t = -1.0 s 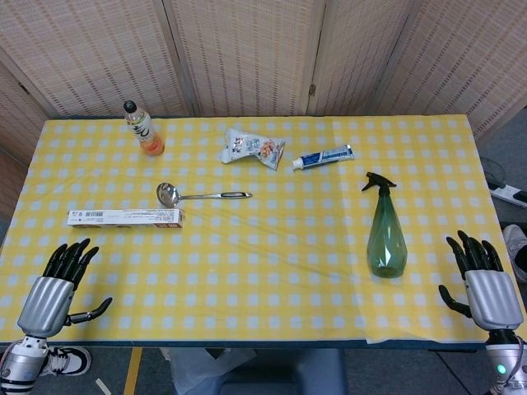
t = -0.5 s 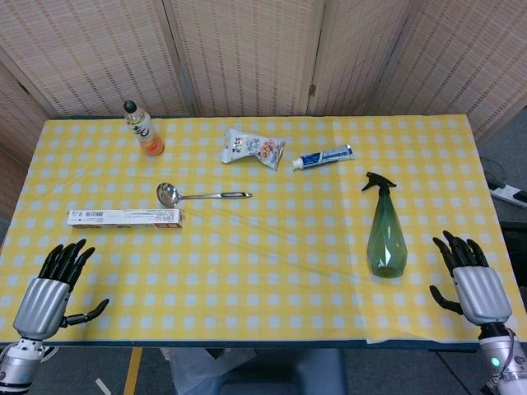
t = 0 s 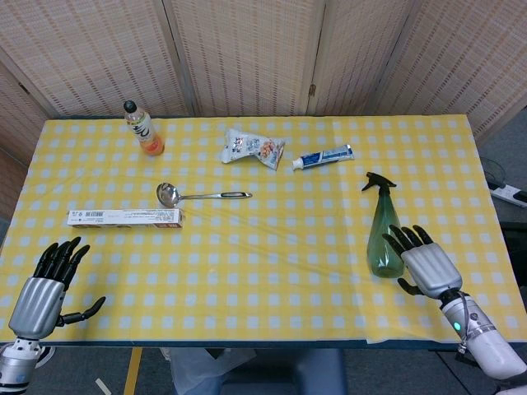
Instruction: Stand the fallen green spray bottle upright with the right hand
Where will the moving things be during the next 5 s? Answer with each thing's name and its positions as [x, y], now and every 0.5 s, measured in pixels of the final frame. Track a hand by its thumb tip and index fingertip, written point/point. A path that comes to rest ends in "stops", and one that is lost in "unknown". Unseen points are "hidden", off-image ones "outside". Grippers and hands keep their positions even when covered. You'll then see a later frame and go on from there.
green spray bottle: [385, 233] [385, 233] [401, 227] [425, 216] [424, 219] [422, 220] [417, 223] [414, 226] [414, 226] [417, 224] [426, 220]
left robot hand: [104, 298]/[88, 246] [97, 296]/[82, 245] [101, 297]/[86, 247] [106, 296]/[92, 247] [109, 300]/[96, 249] [108, 294]/[96, 246] [106, 289]/[93, 242] [103, 286]/[90, 240] [100, 286]/[87, 240] stops
right robot hand: [399, 280]/[384, 235] [372, 287]/[350, 248] [399, 296]/[378, 257] [436, 277]/[420, 236] [429, 262]/[424, 218] [418, 236]/[419, 198] [404, 219]/[405, 193] [398, 215]/[398, 198] [398, 218]/[396, 196] [396, 220]/[393, 200] [393, 220]/[390, 203]

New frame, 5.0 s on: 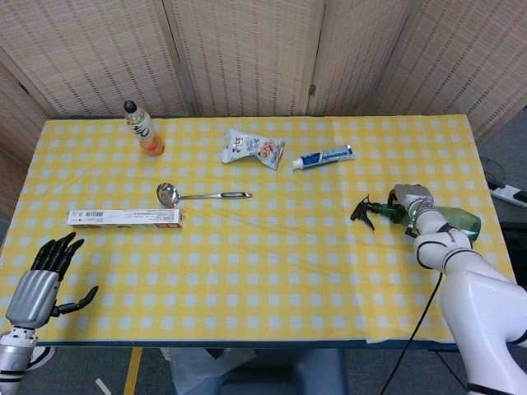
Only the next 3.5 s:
green spray bottle: [426, 220] [408, 196] [397, 183] [370, 187] [354, 191] [350, 193] stops
right robot hand: [393, 220]/[390, 203] [385, 196]/[382, 176] [384, 177]/[387, 156] [374, 184]/[382, 164] [363, 188]/[373, 168] [362, 192]/[371, 169] [384, 207]/[396, 174] [423, 244]/[436, 196]

